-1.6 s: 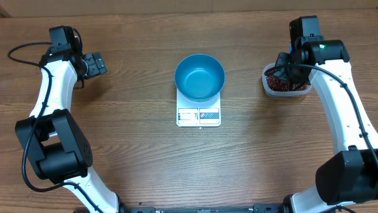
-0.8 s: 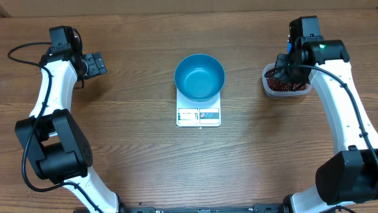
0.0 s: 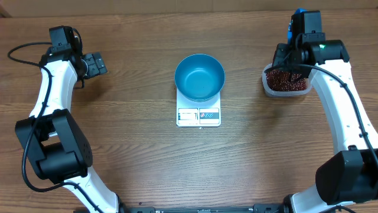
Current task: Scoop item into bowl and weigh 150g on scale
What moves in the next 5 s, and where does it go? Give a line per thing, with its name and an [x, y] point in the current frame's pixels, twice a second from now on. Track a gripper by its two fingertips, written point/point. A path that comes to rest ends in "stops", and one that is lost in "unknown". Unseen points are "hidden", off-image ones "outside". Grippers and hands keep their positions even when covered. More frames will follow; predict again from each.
blue plastic scoop: [297, 34] [296, 49] [295, 64] [296, 75] [301, 74] [301, 77] [299, 80] [300, 80] [300, 80] [299, 79] [297, 81]
robot's right gripper: [284, 62]/[284, 62] [293, 88]/[293, 88] [298, 104]/[298, 104] [295, 108]/[295, 108] [307, 101]/[307, 101] [307, 104]/[307, 104] [303, 107]/[303, 107] [303, 108]/[303, 108] [301, 104]/[301, 104] [296, 103]/[305, 101] [295, 98]/[307, 98]

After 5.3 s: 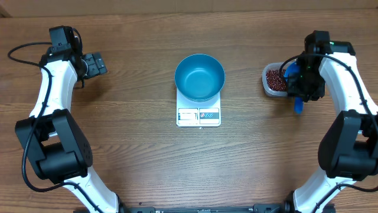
blue plastic scoop: [297, 82] [297, 82] [298, 81] [297, 81] [304, 76] [300, 79] [297, 80] [297, 80] [297, 80] [299, 81] [304, 80]
robot's right gripper: [289, 98]/[301, 100] [300, 78]/[327, 87] [292, 91]/[306, 94] [294, 99]/[299, 101] [300, 95]/[300, 95] [298, 101]/[308, 102] [290, 101]/[305, 103] [296, 101]/[302, 102] [292, 98]/[306, 99] [295, 101]/[295, 101] [311, 94]/[311, 94]

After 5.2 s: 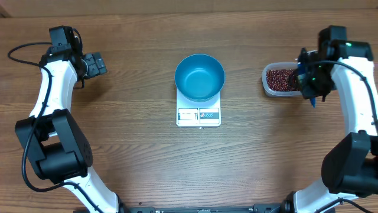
blue plastic scoop: [307, 78] [303, 79] [299, 79] [295, 80] [294, 80] [292, 80] [286, 81] [282, 82] [282, 81] [286, 80] [292, 80]
robot's right gripper: [308, 95]/[308, 95] [306, 97]/[306, 97] [304, 95]/[304, 95] [304, 99]/[304, 99] [299, 98]/[299, 98] [295, 99]/[295, 99] [281, 101]/[281, 101] [270, 99]/[270, 99] [268, 94]/[268, 94] [277, 90]/[277, 90] [284, 88]/[284, 88]

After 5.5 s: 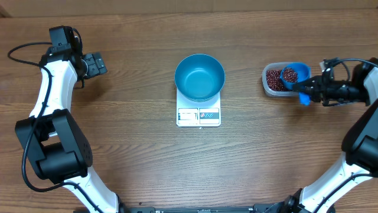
blue plastic scoop: [297, 80] [299, 73] [291, 61] [241, 39] [208, 56] [209, 58] [210, 61] [211, 63] [210, 64] [209, 63] [210, 61]
robot's right gripper: [293, 87]/[293, 87] [300, 81]/[300, 81] [292, 65]/[292, 65] [233, 55]/[233, 55] [208, 67]/[208, 67] [209, 69]/[209, 69] [213, 73]/[213, 73] [216, 74]/[216, 74] [211, 75]/[211, 75] [210, 70]/[210, 70] [213, 69]/[213, 69]

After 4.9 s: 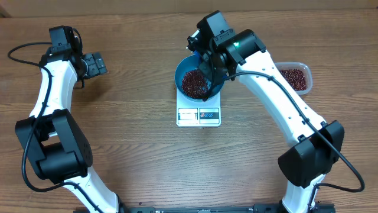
blue plastic scoop: [208, 62] [217, 57] [227, 53] [243, 53] [284, 67] [299, 72] [296, 75] [289, 82] [285, 82] [283, 79] [283, 75]
robot's right gripper: [213, 68]/[213, 68] [216, 68]/[216, 68] [205, 73]/[205, 73] [252, 64]/[252, 64] [297, 83]/[297, 83] [304, 87]/[304, 87] [301, 88]/[301, 88] [290, 101]/[290, 101] [282, 100]/[283, 100] [275, 97]/[283, 97] [276, 95]/[277, 95]

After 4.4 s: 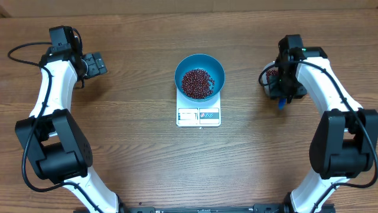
blue plastic scoop: [283, 79] [281, 80] [292, 56] [299, 66] [303, 73] [301, 74] [298, 76] [292, 78] [283, 79] [278, 80] [279, 79]
robot's right gripper: [274, 97]/[286, 97] [274, 97]/[281, 97] [290, 72]/[290, 72] [306, 92]/[306, 92] [309, 91]/[309, 91] [308, 94]/[308, 94] [307, 94]/[307, 94] [300, 96]/[300, 96] [288, 101]/[288, 101] [275, 102]/[275, 102] [266, 94]/[266, 94]

